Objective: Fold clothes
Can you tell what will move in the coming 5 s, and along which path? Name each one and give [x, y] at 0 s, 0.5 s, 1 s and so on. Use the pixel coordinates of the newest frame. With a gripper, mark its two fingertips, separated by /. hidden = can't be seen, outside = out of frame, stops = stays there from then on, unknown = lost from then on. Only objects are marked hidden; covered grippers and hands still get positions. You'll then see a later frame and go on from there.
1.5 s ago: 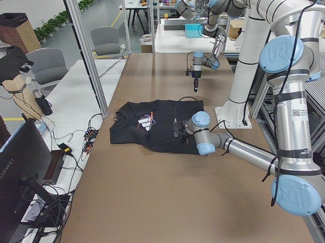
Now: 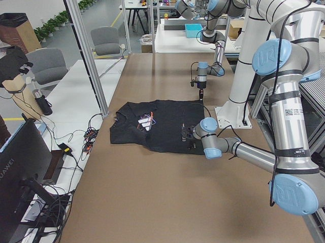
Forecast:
black T-shirt: [159, 126] [159, 126] [159, 126] [159, 126] [159, 126] [159, 125] [159, 125] [160, 125] [166, 121] [173, 116] [179, 112]
left gripper: [189, 149]/[195, 148] [195, 153]/[201, 152] [201, 157]/[206, 155] [206, 159]/[211, 157] [208, 162]/[214, 160] [209, 161]/[213, 160] [209, 156]/[211, 156] [209, 155]/[211, 154] [211, 143]/[213, 142] [214, 131]/[216, 131] [216, 119]/[218, 119]
right gripper: [201, 101]/[201, 99] [201, 100]/[202, 98] [202, 99]/[202, 98] [202, 97]/[202, 96] [202, 96]/[202, 95] [201, 96]/[202, 95] [201, 96]/[201, 95] [201, 95]/[201, 94] [203, 88]/[204, 87] [206, 81]/[207, 80] [208, 73]/[209, 72]

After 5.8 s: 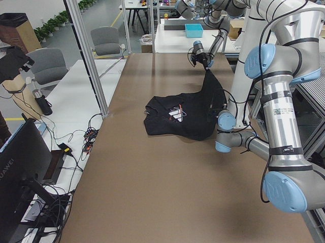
black T-shirt: [187, 111] [182, 111] [177, 111] [173, 111] [168, 111] [167, 111] stops
left gripper: [215, 117]/[216, 116] [207, 118]/[209, 117] [199, 118]/[201, 118] [187, 120]/[188, 120] [174, 122]/[175, 122] [163, 125]/[165, 124] [157, 127]/[158, 127] [152, 129]/[154, 129] [151, 131]/[153, 131] [150, 134]/[152, 133] [150, 135]/[151, 135]
right gripper: [207, 70]/[208, 69] [200, 67]/[201, 66] [192, 64]/[193, 63] [183, 66]/[184, 65] [173, 69]/[174, 68] [164, 72]/[165, 71] [160, 77]/[161, 76] [160, 82]/[161, 81] [158, 83]/[159, 82] [156, 83]/[157, 82] [155, 83]/[156, 82]

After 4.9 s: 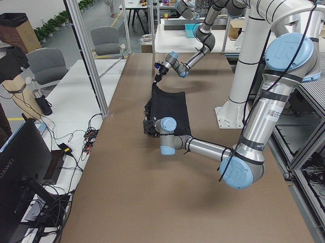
left gripper: [150, 135]/[151, 135] [149, 135]/[151, 134] [148, 134]/[150, 133] [146, 133]/[150, 133] [144, 132]/[149, 132] [142, 131]/[148, 131] [141, 130]/[146, 130] stops
right gripper: [155, 83]/[156, 82] [154, 83]/[155, 82] [154, 83]/[155, 82] [156, 83]/[155, 81] [159, 83]/[156, 80] [166, 86]/[163, 83] [175, 90]/[172, 88] [181, 93]/[179, 92] [182, 92]/[180, 92] [186, 91]/[184, 90] [193, 89]/[192, 89]

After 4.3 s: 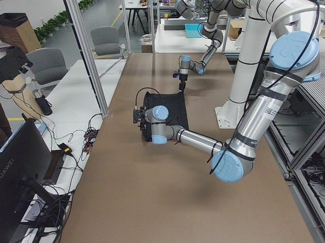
black T-shirt: [165, 116] [169, 115] [173, 115] [177, 115] [179, 115] [181, 116] stops
left gripper: [140, 129]/[144, 129] [140, 129]/[144, 129] [140, 129]/[145, 129] [140, 129]/[145, 129] [140, 129]/[145, 129] [141, 129]/[145, 129] [149, 129]/[154, 128] [158, 130]/[164, 129] [164, 133]/[170, 132] [169, 138]/[174, 137] [174, 144]/[179, 143]
right gripper: [182, 92]/[181, 91] [190, 90]/[189, 90] [198, 89]/[197, 88] [201, 88]/[201, 87] [199, 88]/[198, 87] [196, 89]/[195, 87] [187, 84]/[186, 83] [179, 80]/[178, 79] [175, 79]/[173, 78] [173, 79]/[171, 78] [172, 78]/[170, 78]

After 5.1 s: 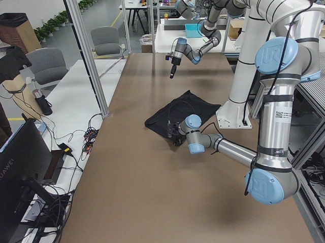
black T-shirt: [182, 116] [182, 116] [182, 116] [182, 116] [181, 116] [178, 115] [175, 113] [168, 114] [162, 114] stops
left gripper: [175, 146]/[181, 145] [177, 148]/[182, 146] [178, 150]/[183, 148] [179, 147]/[182, 145] [177, 143]/[179, 142] [165, 134]/[167, 134] [153, 126]/[155, 126] [139, 118]/[141, 119] [127, 112]/[128, 113] [124, 114]/[127, 114] [122, 115]/[126, 115]
right gripper: [172, 78]/[170, 78] [172, 78]/[170, 78] [172, 78]/[170, 78] [172, 78]/[170, 78] [172, 78]/[170, 78] [172, 78]/[170, 78] [173, 78]/[171, 77] [173, 78]/[171, 77] [173, 79]/[171, 78] [175, 82]/[173, 81] [178, 86]/[175, 84]

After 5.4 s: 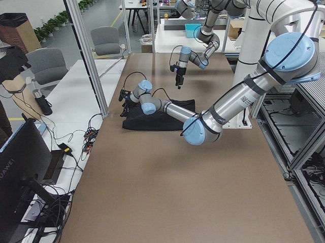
right gripper: [179, 89]/[176, 86] [184, 94]/[180, 90] [189, 98]/[183, 95] [192, 102]/[187, 99] [192, 102]/[188, 100] [192, 102]/[189, 101] [189, 100]/[187, 99] [186, 98]/[184, 97] [188, 96]/[186, 95] [188, 94]/[187, 93] [177, 94]/[176, 93]

